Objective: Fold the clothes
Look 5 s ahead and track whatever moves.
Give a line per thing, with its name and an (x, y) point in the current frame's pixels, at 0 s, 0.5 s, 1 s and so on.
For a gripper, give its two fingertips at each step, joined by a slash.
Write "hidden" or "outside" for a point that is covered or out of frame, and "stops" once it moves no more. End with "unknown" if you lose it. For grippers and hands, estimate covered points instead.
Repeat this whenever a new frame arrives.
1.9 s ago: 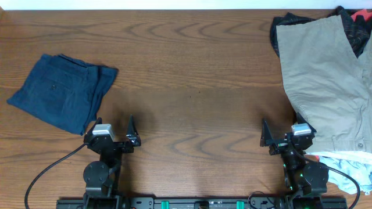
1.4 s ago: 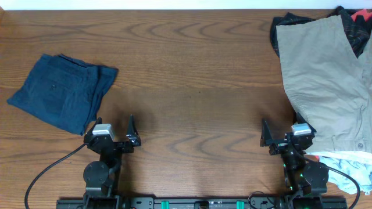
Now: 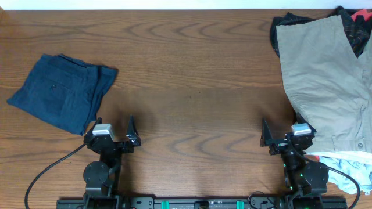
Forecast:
khaki shorts: (328, 87) (328, 87) (328, 87) (328, 87) (328, 87) (328, 87) (328, 87) (328, 87) (328, 87) (328, 88) (317, 92)
robot's left gripper: (102, 120)/(132, 120) (102, 120)/(132, 120) (102, 120)/(132, 120) (102, 120)/(132, 120) (102, 120)/(132, 120) (104, 122)/(134, 122) (111, 124)/(140, 124) (116, 123)/(144, 121) stops
robot's right gripper: (264, 119)/(295, 114) (264, 119)/(295, 114) (264, 119)/(295, 114) (264, 119)/(295, 114) (264, 119)/(295, 114) (263, 120)/(294, 116) (268, 115)/(299, 114) (272, 109)/(302, 111) (295, 119)/(306, 121) (300, 113)/(300, 113) (261, 107)/(261, 107)

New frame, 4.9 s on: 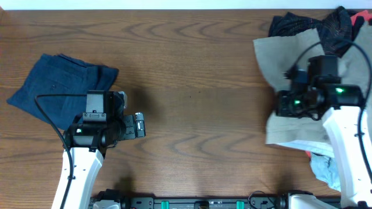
khaki shorts: (319, 92) (309, 93) (290, 96) (269, 101) (262, 103) (262, 103) (248, 106) (216, 112) (209, 113) (209, 113) (210, 106)
robot's left gripper: (118, 125)/(145, 122) (118, 125)/(145, 122) (118, 125)/(145, 122) (118, 125)/(145, 122) (126, 128)/(150, 120) (158, 137)/(180, 131) (176, 147)/(176, 147) (121, 135)/(121, 135) (119, 130)/(119, 130) (120, 127)/(120, 127) (118, 114)/(118, 113)
robot's right gripper: (271, 107)/(271, 107) (253, 82)/(253, 82) (231, 97)/(231, 97) (173, 102)/(180, 96) (223, 110)/(250, 108) (250, 113)/(278, 116) (250, 113)/(279, 117) (230, 76)/(254, 75) (214, 69)/(236, 64) (216, 62)/(229, 58) (231, 59)/(231, 59)

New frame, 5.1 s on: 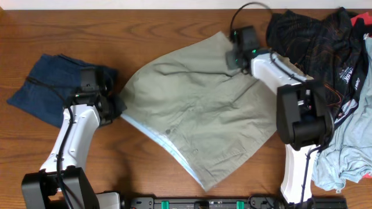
khaki shorts: (210, 105) (206, 99) (201, 94) (193, 97) (184, 103) (177, 107) (177, 107) (177, 107) (177, 107) (177, 107) (186, 100)
robot's left gripper: (116, 107)/(117, 106) (83, 74)/(107, 60) (120, 125)/(144, 111) (156, 151)/(173, 142) (149, 151)/(149, 150) (94, 146)/(114, 125) (95, 155)/(117, 136) (92, 155)/(115, 136) (91, 154)/(114, 135) (91, 153)/(114, 134) (92, 151)/(116, 131)
robot's right gripper: (239, 55)/(239, 55) (256, 44)/(283, 43) (271, 79)/(301, 83) (273, 86)/(302, 91) (273, 86)/(302, 92) (263, 86)/(291, 93) (260, 88)/(288, 97) (242, 113)/(269, 118) (242, 128)/(255, 130) (247, 127)/(247, 127) (260, 86)/(277, 91)

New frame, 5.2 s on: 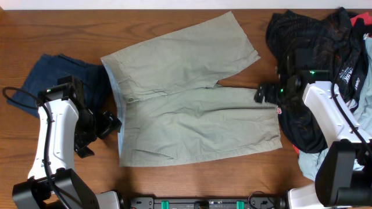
robot's left gripper: (96, 150)/(119, 130) (116, 168)/(134, 148) (120, 164)/(131, 148) (124, 174)/(133, 157) (129, 161)/(129, 160) (127, 159)/(127, 159) (122, 152)/(122, 151) (113, 142)/(114, 141) (111, 144)/(111, 143) (109, 126)/(110, 126) (109, 116)/(110, 115)
robot's right gripper: (256, 100)/(282, 107) (259, 126)/(284, 142) (258, 141)/(280, 159) (258, 137)/(277, 156) (260, 138)/(278, 157) (262, 143)/(274, 157) (265, 139)/(265, 139) (282, 109)/(282, 109) (299, 102)/(299, 102) (279, 80)/(279, 80) (255, 62)/(255, 62)

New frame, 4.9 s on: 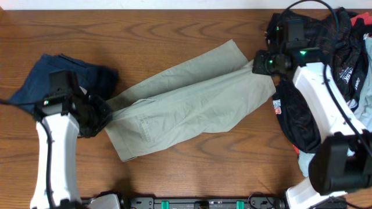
khaki shorts: (189, 102) (187, 100) (187, 100) (187, 100) (187, 100) (186, 104) (176, 109) (177, 108) (177, 106) (183, 107) (190, 106)
robot's left gripper: (109, 117)/(110, 116) (101, 120)/(112, 108) (99, 132)/(115, 117) (109, 140)/(126, 126) (122, 134)/(126, 130) (126, 142)/(126, 142) (112, 121)/(113, 121) (128, 107)/(128, 107) (133, 98)/(133, 97) (145, 96)/(146, 96) (173, 91)/(173, 91)
robot's right gripper: (258, 64)/(258, 64) (233, 51)/(253, 53) (238, 73)/(258, 74) (232, 83)/(251, 83) (218, 93)/(228, 91) (214, 101)/(214, 101) (186, 127)/(186, 127) (163, 141)/(163, 141) (158, 136)/(158, 136) (201, 102)/(203, 101) (236, 94)/(237, 94)

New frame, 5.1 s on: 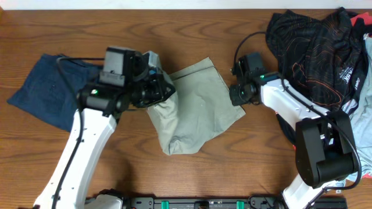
khaki shorts: (192, 106) (194, 106) (193, 107) (193, 107) (193, 107) (191, 107) (178, 102) (107, 82) (77, 82) (73, 86) (73, 87)
robot's left gripper: (177, 89)/(178, 88) (202, 86)/(202, 86) (210, 87)/(218, 84) (157, 91)/(173, 83) (142, 96)/(159, 85) (154, 92)/(162, 87) (147, 83)/(147, 83) (47, 51)/(48, 50) (31, 84)/(32, 82) (28, 93)/(38, 70) (96, 81)/(114, 70)
robot's right gripper: (237, 98)/(237, 98) (235, 103)/(235, 103) (232, 107)/(238, 107) (241, 96)/(246, 95) (219, 120)/(221, 119) (228, 124)/(233, 123) (232, 119)/(244, 117) (237, 112)/(251, 111) stops

